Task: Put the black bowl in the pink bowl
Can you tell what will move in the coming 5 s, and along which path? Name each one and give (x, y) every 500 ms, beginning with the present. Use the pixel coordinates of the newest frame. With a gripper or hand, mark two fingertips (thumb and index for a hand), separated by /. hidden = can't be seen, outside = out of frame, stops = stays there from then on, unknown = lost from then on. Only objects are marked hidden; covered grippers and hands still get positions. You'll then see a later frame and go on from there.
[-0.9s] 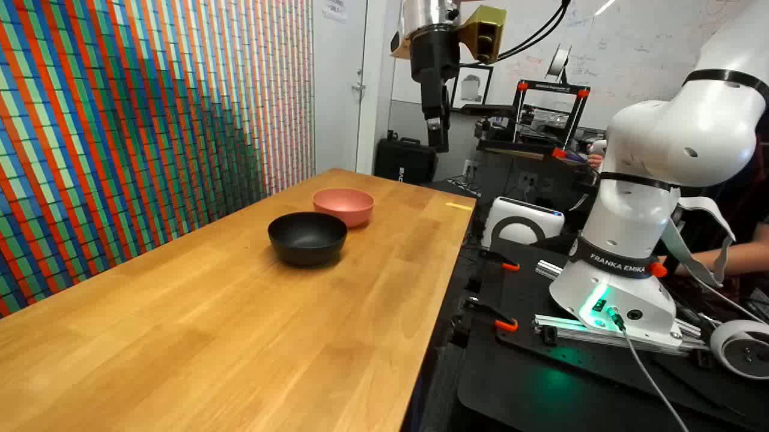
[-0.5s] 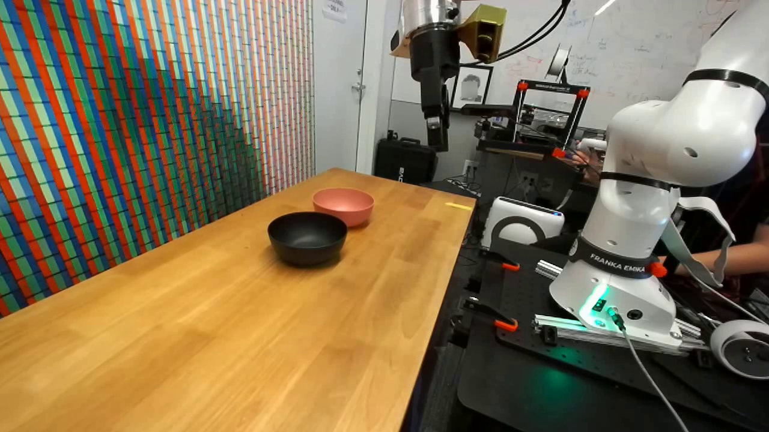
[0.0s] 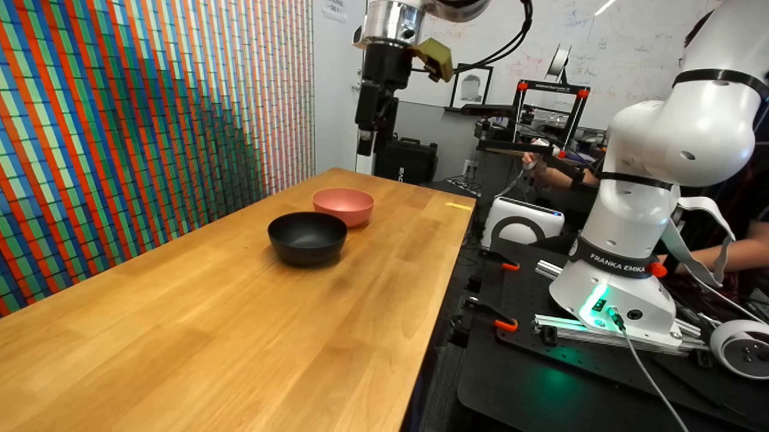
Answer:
black bowl: (308, 239) (308, 239) (308, 239) (300, 243) (294, 236) (312, 202) (330, 167) (341, 188) (339, 199) stops
operator's hand: (531, 154)/(524, 161) (503, 170)/(494, 180) (499, 179)/(489, 191) (502, 173)/(494, 185) (503, 156)/(494, 163) (515, 157)/(506, 164) (526, 157)/(518, 166) (523, 169)/(512, 179) (521, 164)/(511, 174) (531, 145)/(521, 155) (544, 110)/(534, 122)
gripper: (379, 154)/(366, 156) (320, 191)/(300, 205) (294, 240)/(273, 260) (277, 261)/(269, 270) (273, 249)/(272, 250) (276, 192)/(275, 193) (311, 172)/(310, 172) (324, 197)/(323, 198) (323, 208)/(322, 209) (325, 197)/(319, 202) (311, 156)/(290, 167)

